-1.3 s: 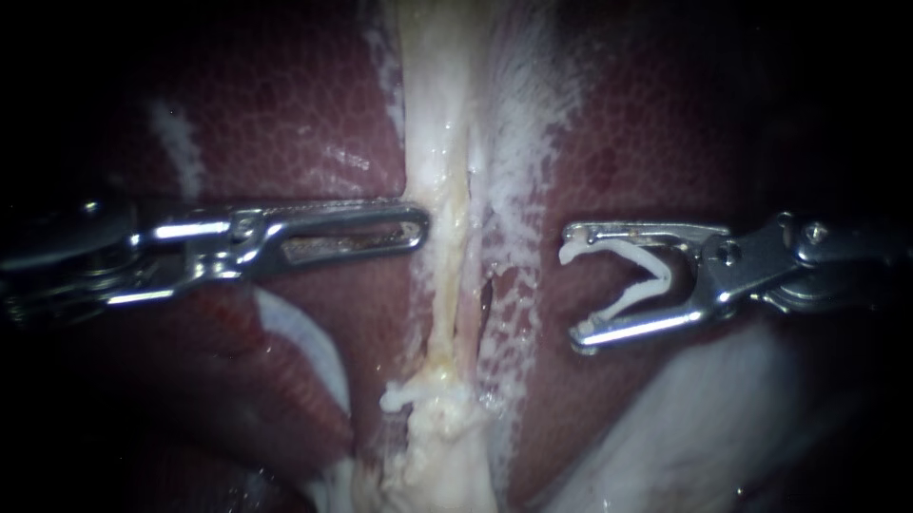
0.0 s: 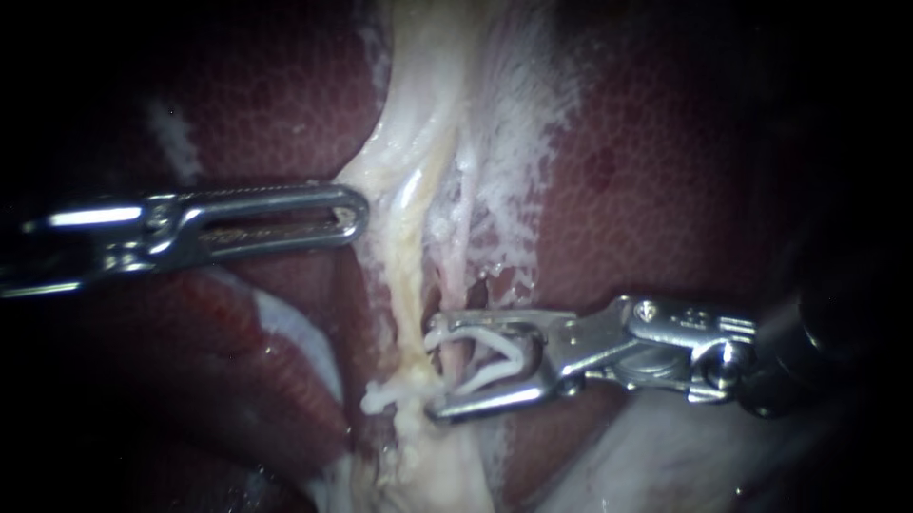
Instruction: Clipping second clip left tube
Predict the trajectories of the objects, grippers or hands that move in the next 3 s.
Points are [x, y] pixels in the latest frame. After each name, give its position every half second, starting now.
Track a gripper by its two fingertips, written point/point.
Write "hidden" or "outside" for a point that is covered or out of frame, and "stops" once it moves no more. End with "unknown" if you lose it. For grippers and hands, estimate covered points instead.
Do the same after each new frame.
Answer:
white surgical clip: [478, 356] [458, 357] [424, 370] [401, 373] [398, 376] [399, 389] [398, 389]
right gripper: [429, 321]/[429, 412] [414, 318]/[409, 409] [381, 333]/[375, 422] [355, 342]/[356, 425] [352, 353]/[355, 421] [351, 385]/[352, 406] [349, 385]/[351, 406]

